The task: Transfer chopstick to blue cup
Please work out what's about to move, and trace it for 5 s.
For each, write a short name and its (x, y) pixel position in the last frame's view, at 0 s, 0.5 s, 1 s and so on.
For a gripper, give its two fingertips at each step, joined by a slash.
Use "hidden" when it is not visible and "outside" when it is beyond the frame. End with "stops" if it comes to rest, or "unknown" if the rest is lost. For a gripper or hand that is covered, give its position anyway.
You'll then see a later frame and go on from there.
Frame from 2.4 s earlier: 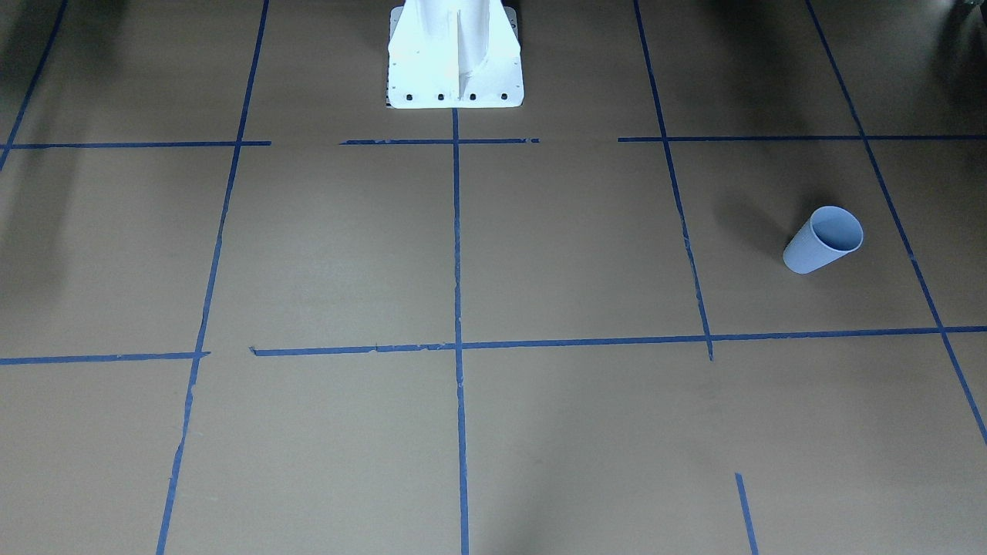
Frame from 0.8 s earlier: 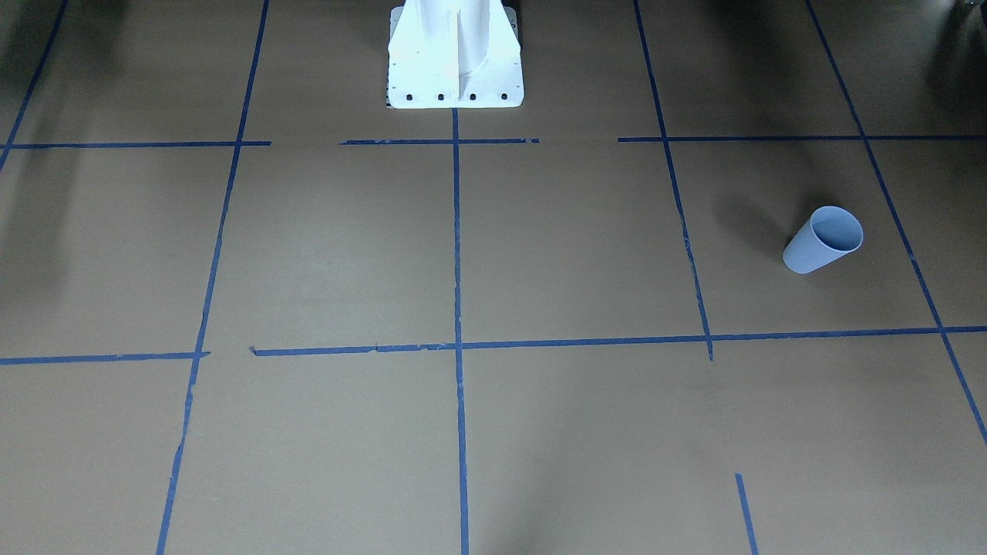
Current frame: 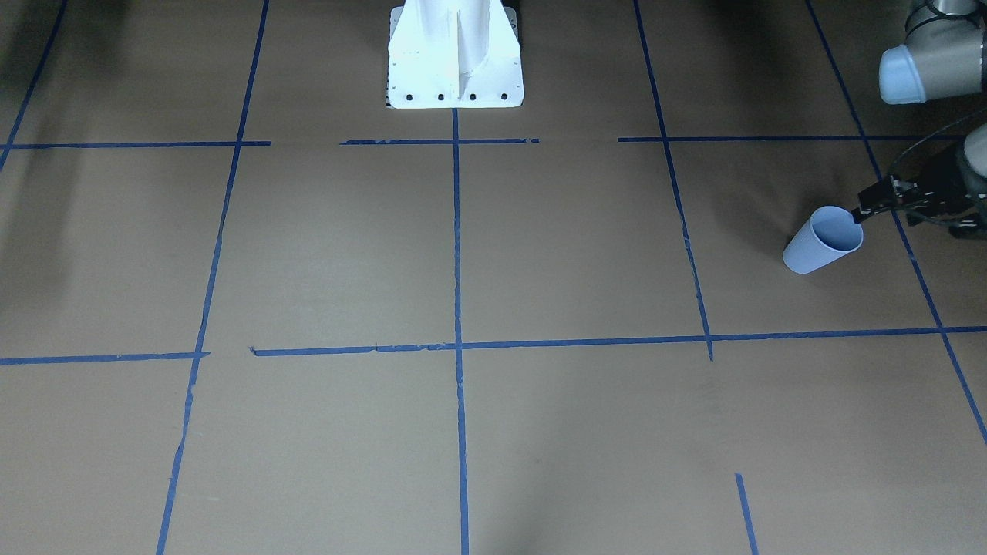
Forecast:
blue cup: (822, 240) (822, 240) (795, 244) (732, 244) (538, 231) (487, 230) (471, 232) (455, 234) stops
robot's left gripper: (911, 222)/(858, 219) (881, 232)/(834, 231) (855, 237)/(839, 236) (756, 240)/(754, 240) (549, 222)/(547, 222) (484, 230)/(482, 229) (481, 229)/(477, 229) (485, 225)/(464, 223) (524, 213)/(470, 207) (549, 204)/(494, 199) (551, 204)/(495, 199)

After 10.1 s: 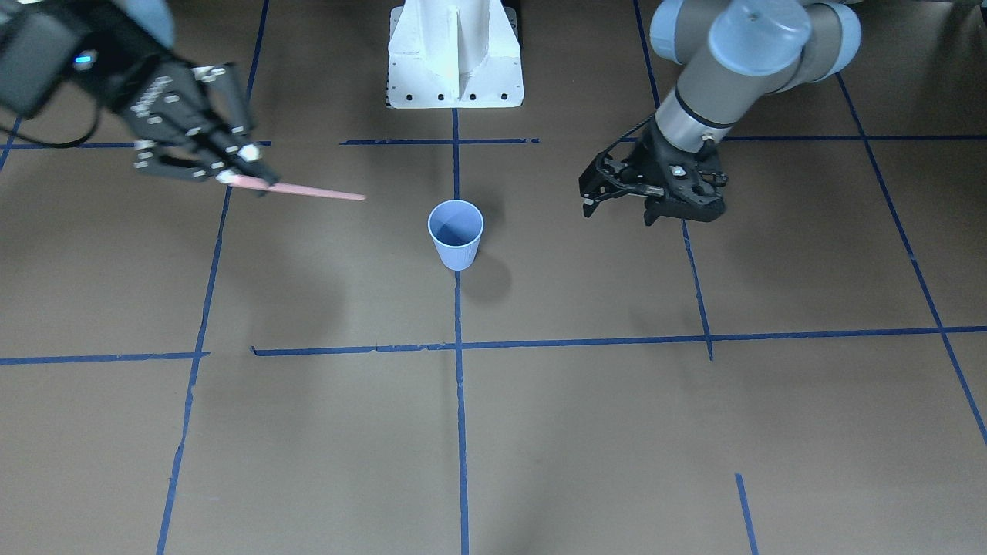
pink chopstick: (298, 190) (377, 193) (432, 201) (438, 217) (444, 233) (449, 245) stops
robot's left gripper: (638, 222)/(582, 215) (660, 227)/(604, 218) (661, 227)/(605, 218) (660, 226)/(604, 217) (669, 226)/(613, 218) (746, 232)/(689, 219) (918, 232)/(852, 215) outside outside outside/(985, 169) outside/(983, 159)
robot's right gripper: (258, 195)/(253, 201) (407, 175)/(402, 179) (422, 200)/(417, 203) (430, 207)/(423, 211) (444, 181)/(388, 208) (338, 216)/(273, 238) (63, 276)/outside outside outside outside outside

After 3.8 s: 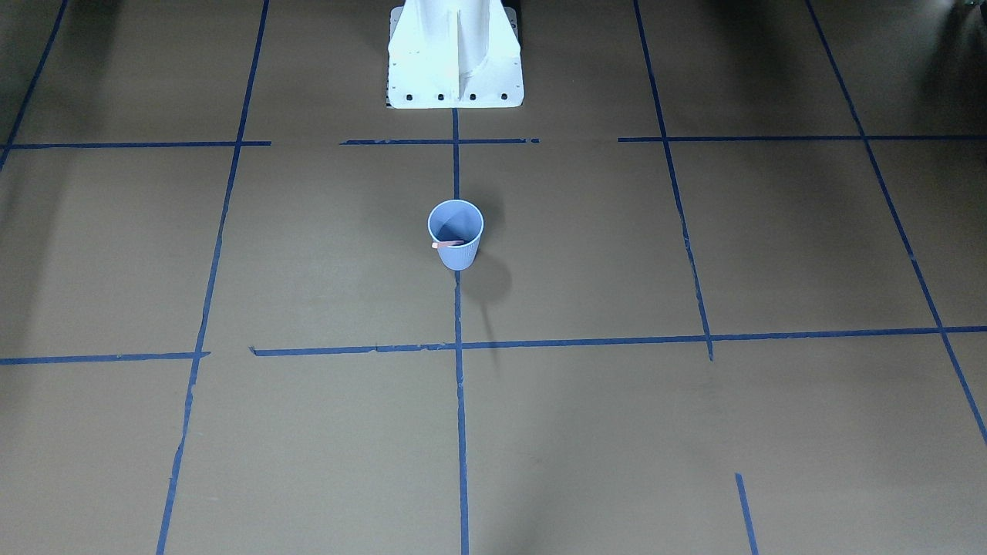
robot's left gripper: outside outside outside/(984, 163) outside/(983, 155) outside/(984, 153) outside/(984, 156) outside/(985, 160) outside outside stops

